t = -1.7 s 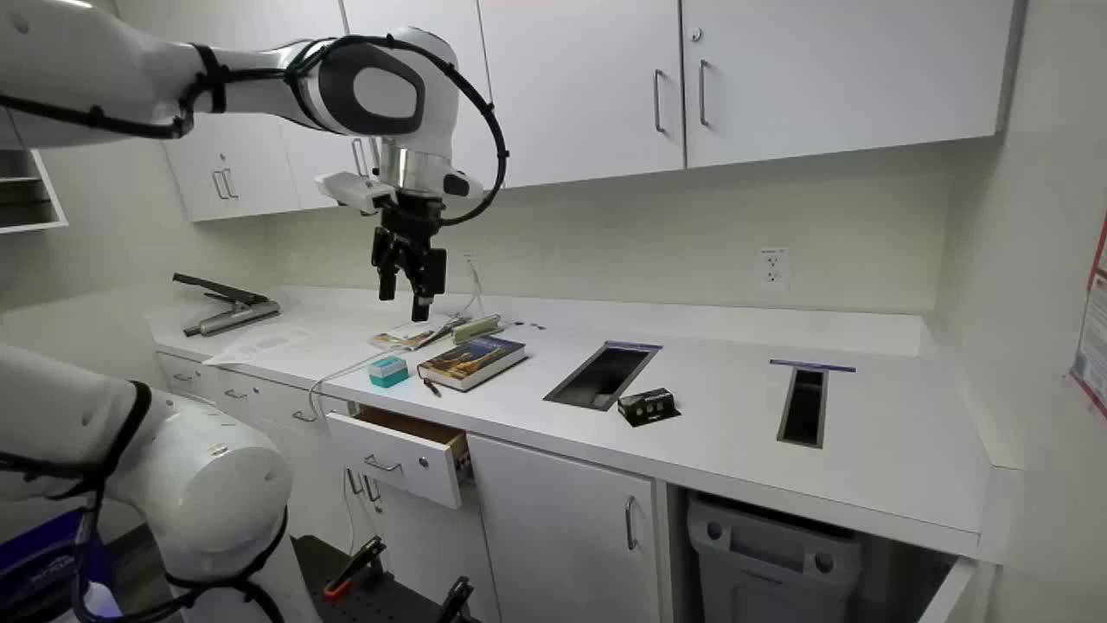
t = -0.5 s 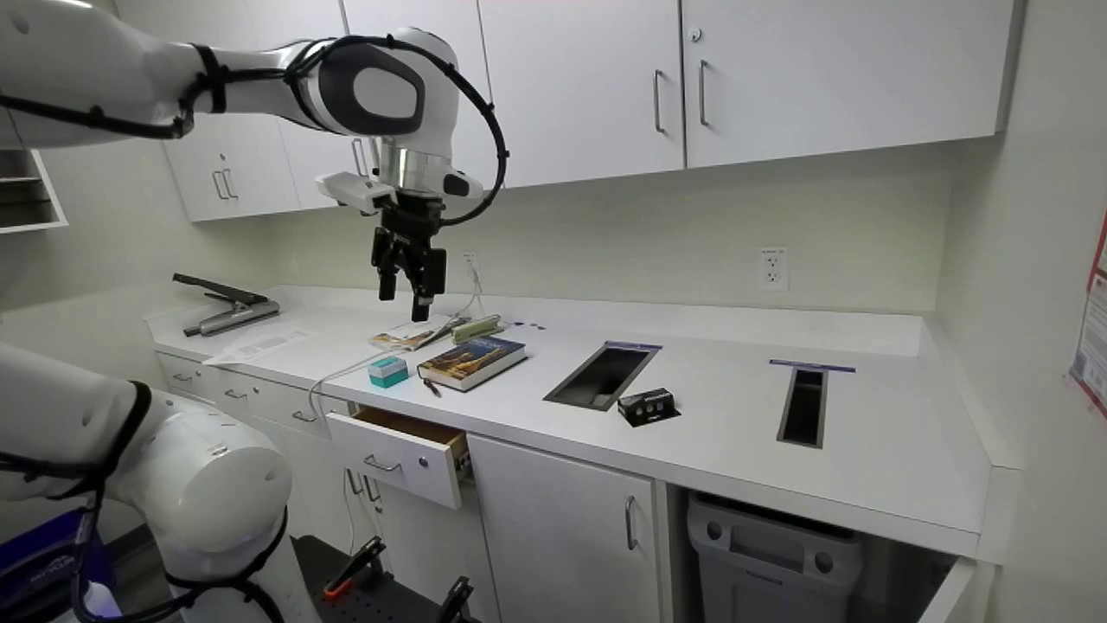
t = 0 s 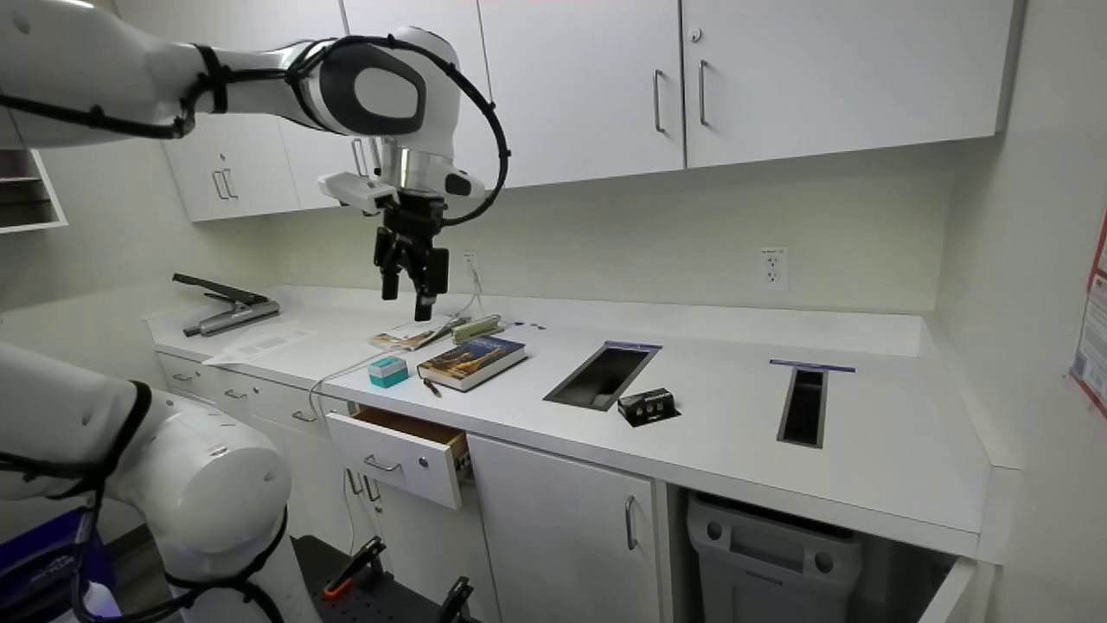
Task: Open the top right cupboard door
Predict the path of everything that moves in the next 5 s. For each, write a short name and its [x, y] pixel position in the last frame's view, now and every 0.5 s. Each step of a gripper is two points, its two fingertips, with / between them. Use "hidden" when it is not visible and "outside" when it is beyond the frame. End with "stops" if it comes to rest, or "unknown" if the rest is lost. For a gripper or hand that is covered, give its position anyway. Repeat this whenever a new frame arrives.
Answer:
gripper: [423, 319]/[391, 300] [481, 259]/[439, 247] [521, 217]/[470, 214] [563, 173]/[514, 172] [639, 108]/[592, 119] [645, 108]/[599, 120] [669, 96]/[624, 103] [695, 70]/[648, 82] [699, 71]/[652, 83] [710, 79]/[664, 92] [715, 93]/[669, 105]

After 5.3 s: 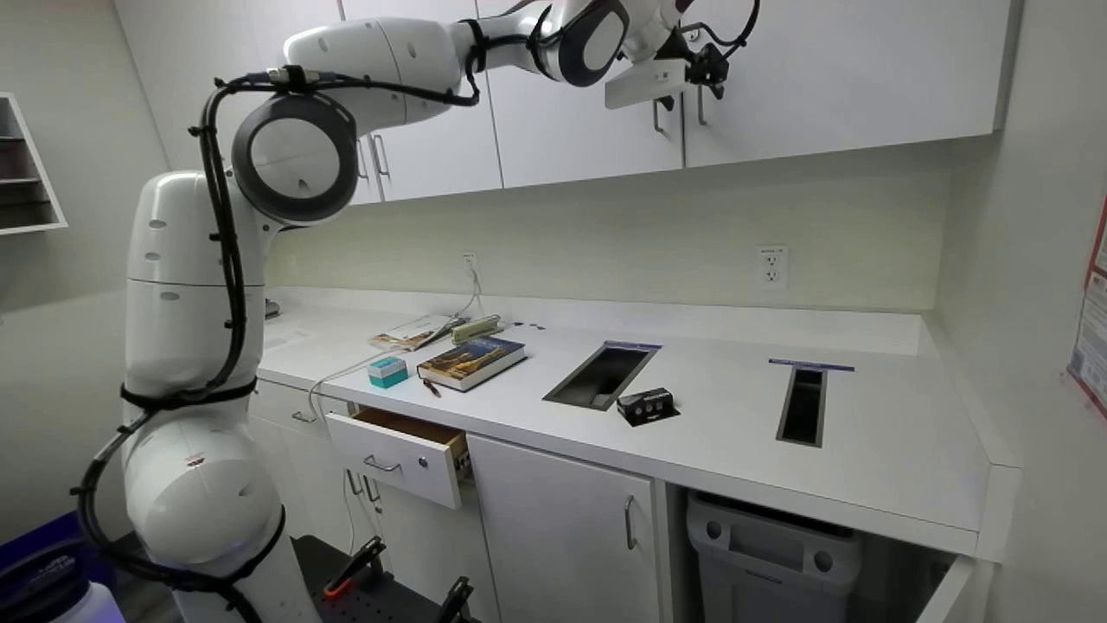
gripper: [718, 94]/[673, 106] [723, 102]/[680, 113] [716, 106]/[698, 110] [707, 107]/[703, 108] [708, 106]/[703, 107] [707, 105]/[702, 106] [707, 104]/[702, 105] [710, 101]/[704, 102] [709, 100]/[703, 101] [734, 89]/[727, 90] [763, 80]/[754, 81]

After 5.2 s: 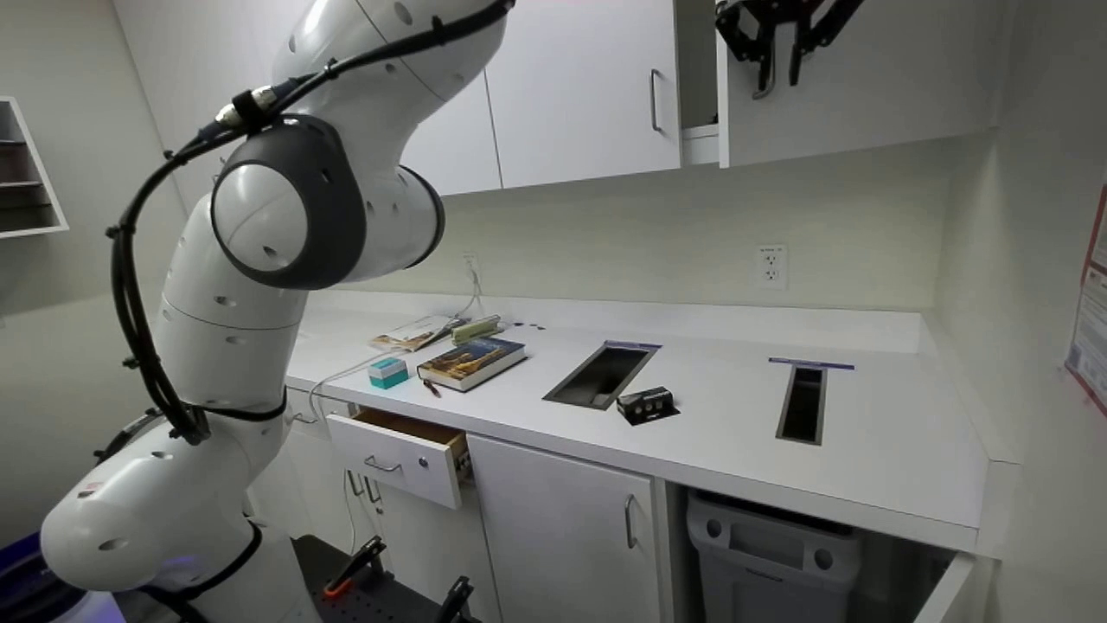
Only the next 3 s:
gripper: [793, 80]/[766, 85] [853, 92]/[769, 110] [887, 61]/[777, 94] outside/[723, 37] outside outside/[573, 2] [618, 24]/[557, 54]

